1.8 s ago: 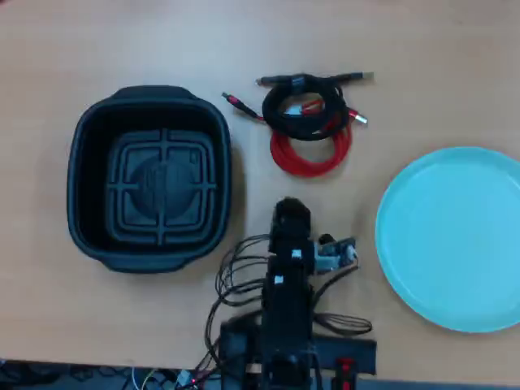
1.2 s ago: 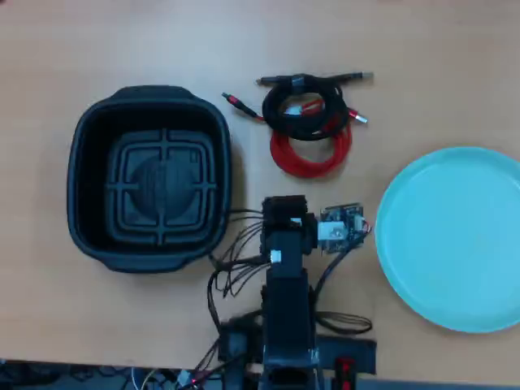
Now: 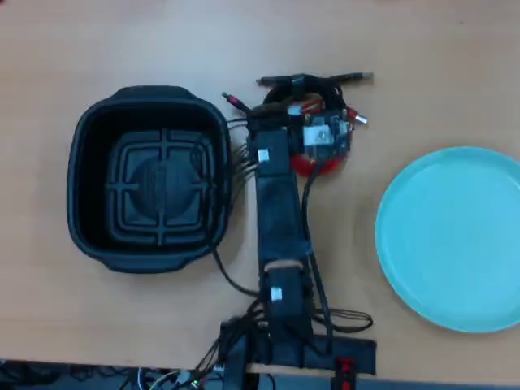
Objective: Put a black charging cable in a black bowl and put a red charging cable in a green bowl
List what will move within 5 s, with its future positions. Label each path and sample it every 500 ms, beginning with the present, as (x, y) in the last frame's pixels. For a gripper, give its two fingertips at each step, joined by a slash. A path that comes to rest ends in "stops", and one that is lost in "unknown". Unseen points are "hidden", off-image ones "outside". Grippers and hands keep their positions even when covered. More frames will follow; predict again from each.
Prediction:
coiled black cable: (307, 105) (307, 105) (307, 105) (307, 105) (310, 103) (308, 99) (296, 87) (242, 91) (161, 130) (133, 162) (144, 173)
black robot gripper: (275, 128)/(277, 151) (285, 121)/(286, 148) (293, 117)/(293, 146) (298, 119)/(297, 146) (297, 129)/(296, 141) (295, 126)/(295, 138) (286, 120)/(286, 132) (244, 133)/(247, 145) (181, 170)/(188, 179) (159, 196)/(168, 203) (165, 201)/(174, 208)

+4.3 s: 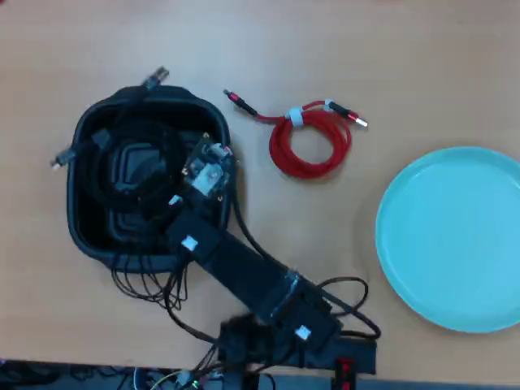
coiled black cable: (128, 158) (140, 168) (151, 179) (149, 184) (145, 184) stops
black square bowl: (149, 179) (147, 177) (144, 175) (135, 170) (130, 167) stops
black robot gripper: (157, 193)/(166, 201) (163, 199)/(172, 206) (169, 204)/(178, 212) (164, 202)/(177, 213) (157, 197)/(177, 213) (153, 193)/(175, 211) (189, 156)/(205, 179) (243, 136)/(249, 161) (290, 146)/(290, 173) (305, 159)/(301, 184) (300, 159)/(298, 180)

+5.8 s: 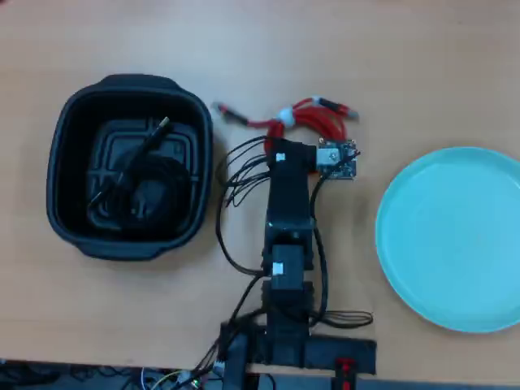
coiled red cable: (299, 134) (293, 156) (288, 178) (291, 166) (310, 160) (326, 158) (338, 155) (349, 152) (371, 163) (409, 196) (439, 223)
black robot gripper: (293, 159)/(292, 175) (291, 180)/(291, 193) (289, 200)/(289, 211) (296, 186)/(296, 197) (316, 179)/(314, 189) (332, 176)/(329, 187) (341, 174)/(337, 184) (349, 171)/(345, 182) (368, 183)/(363, 192) (404, 214)/(397, 221) (434, 240)/(425, 245)

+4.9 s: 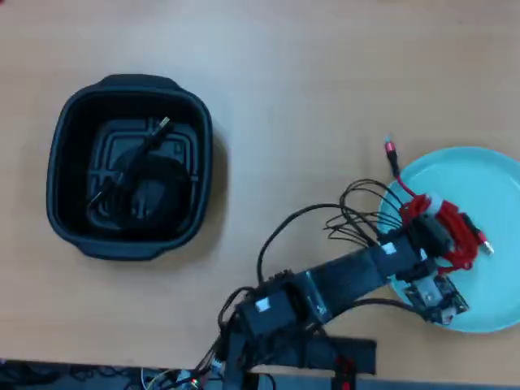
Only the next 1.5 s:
coiled red cable: (439, 223) (442, 224) (446, 225) (449, 226)
black robot gripper: (433, 240)/(424, 245) (439, 242)/(426, 248) (444, 245)/(428, 251) (450, 248)/(431, 254)

